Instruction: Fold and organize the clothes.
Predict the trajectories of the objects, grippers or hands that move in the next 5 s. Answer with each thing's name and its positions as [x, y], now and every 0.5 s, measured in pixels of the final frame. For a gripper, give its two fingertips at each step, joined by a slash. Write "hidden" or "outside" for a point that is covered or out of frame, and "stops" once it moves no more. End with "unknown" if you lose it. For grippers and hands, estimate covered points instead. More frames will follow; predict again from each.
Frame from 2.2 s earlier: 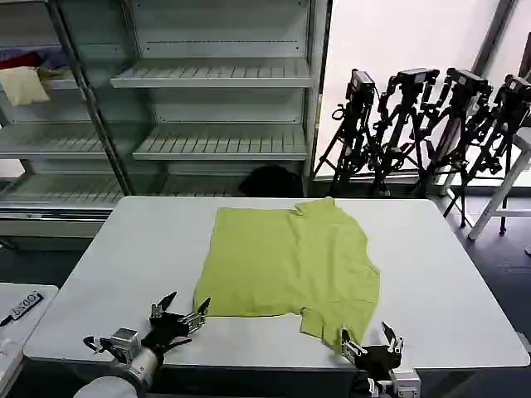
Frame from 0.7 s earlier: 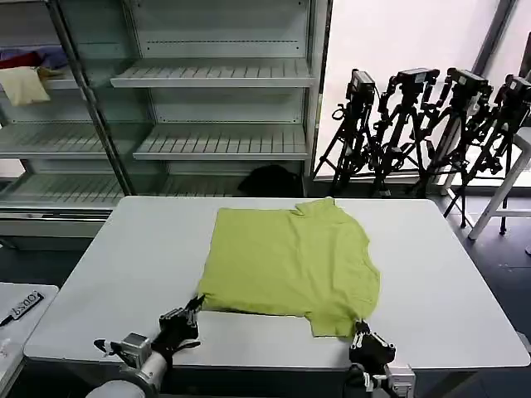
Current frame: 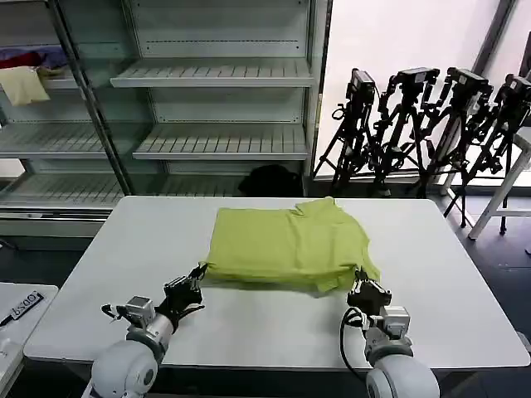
green T-shirt: [292, 245] [291, 243] [290, 242] [291, 242] [292, 242] [292, 243] [292, 243] [291, 246] [286, 256] [274, 271] [267, 280]
robot's left gripper: [206, 263]/[206, 263] [210, 259]/[210, 259] [198, 253]/[225, 257] [193, 248]/[220, 252] [196, 260]/[222, 264] [197, 265]/[224, 269] [211, 271]/[211, 271] [214, 271]/[214, 271] [201, 280]/[201, 280] [187, 302]/[187, 302] [167, 316]/[168, 316]
robot's right gripper: [355, 255]/[355, 255] [352, 247]/[352, 247] [339, 242]/[367, 240] [352, 246]/[381, 245] [365, 263]/[395, 263] [376, 274]/[376, 274] [370, 276]/[370, 276] [369, 275]/[369, 275] [371, 284]/[371, 284] [360, 299]/[360, 299] [331, 314]/[364, 309]

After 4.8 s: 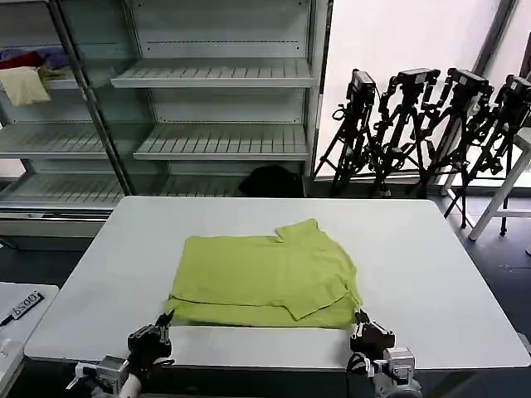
green T-shirt: [268, 279] [265, 282] [263, 284] [263, 284] [263, 284] [263, 284] [262, 284] [261, 282] [261, 283] [259, 283] [258, 294]
robot's left gripper: [174, 309]/[174, 309] [149, 317]/[182, 323] [135, 298]/[169, 300] [163, 250]/[191, 253] [173, 228]/[198, 232] [171, 233]/[195, 238] [181, 240]/[184, 241] [184, 243]/[184, 243] [186, 237]/[186, 237] [184, 238]/[184, 238] [183, 260]/[183, 260]
robot's right gripper: [353, 305]/[353, 305] [334, 317]/[367, 312] [336, 292]/[369, 289] [314, 241]/[342, 238] [304, 220]/[329, 218] [299, 222]/[323, 220] [307, 228]/[307, 228] [303, 231]/[303, 231] [306, 225]/[306, 225] [314, 234]/[314, 234] [318, 262]/[318, 262]

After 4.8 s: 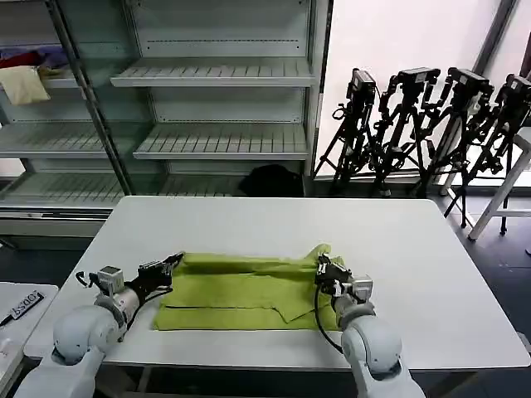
green T-shirt: [257, 291] [260, 300] [261, 305] [261, 305] [261, 305] [262, 305] [265, 305] [254, 303] [212, 295] [168, 286] [189, 289]
robot's left gripper: [182, 252]/[182, 252] [182, 271]/[183, 271] [167, 276]/[194, 285] [162, 272]/[191, 280] [155, 280]/[185, 284] [166, 287]/[182, 286] [181, 293]/[181, 293] [181, 290]/[181, 290] [131, 264]/[131, 264] [92, 241]/[92, 241] [160, 246]/[160, 246]
robot's right gripper: [318, 253]/[318, 253] [323, 274]/[323, 274] [309, 286]/[338, 281] [327, 283]/[357, 277] [347, 269]/[379, 265] [361, 251]/[395, 251] [368, 242]/[402, 244] [373, 240]/[407, 243] [376, 240]/[409, 244] [377, 244]/[410, 247] [381, 249]/[414, 253]

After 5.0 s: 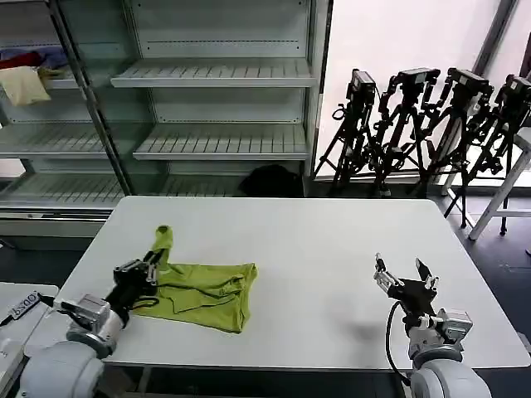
green T-shirt: [189, 289] [202, 292] [204, 293] [206, 295] [208, 295] [209, 295] [210, 295] [210, 295] [213, 296] [184, 284] [134, 263]
robot's left gripper: [160, 246]/[160, 246] [208, 264]/[208, 264] [232, 276]/[239, 279] [234, 283]/[262, 293] [246, 284]/[274, 292] [188, 260]/[215, 263] [158, 267]/[184, 268] [168, 278]/[170, 278] [178, 284]/[178, 284] [166, 275]/[166, 275] [87, 241]/[87, 241]
robot's right gripper: [381, 249]/[414, 253] [380, 252]/[414, 256] [378, 251]/[411, 254] [371, 246]/[405, 249] [369, 244]/[402, 247] [363, 243]/[396, 245] [361, 244]/[394, 246] [358, 243]/[390, 245] [361, 242]/[393, 244] [363, 243]/[396, 245] [366, 244]/[398, 247]

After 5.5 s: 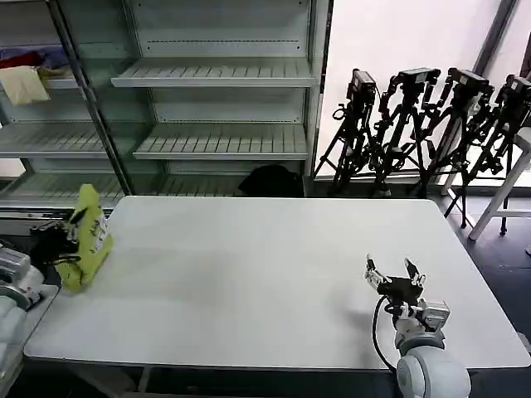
green T-shirt: [85, 242] [139, 259] [193, 276] [211, 282] [211, 282] [214, 282] [230, 282] [254, 282] [273, 283] stops
robot's left gripper: [78, 206]/[78, 206] [178, 252]/[179, 252] [223, 254]/[251, 266] [249, 261]/[278, 274] [206, 242]/[236, 250] [187, 244]/[219, 249] [181, 246]/[213, 250] [180, 248]/[212, 252] [181, 248]/[213, 252] [178, 245]/[208, 248] [158, 248]/[186, 247]
robot's right gripper: [371, 250]/[403, 253] [374, 252]/[407, 255] [346, 254]/[376, 256] [300, 265]/[328, 265] [257, 277]/[284, 278] [253, 281]/[253, 281] [259, 281]/[259, 281] [297, 275]/[297, 275] [319, 276]/[346, 277] [374, 263]/[406, 260] [401, 255]/[436, 251]

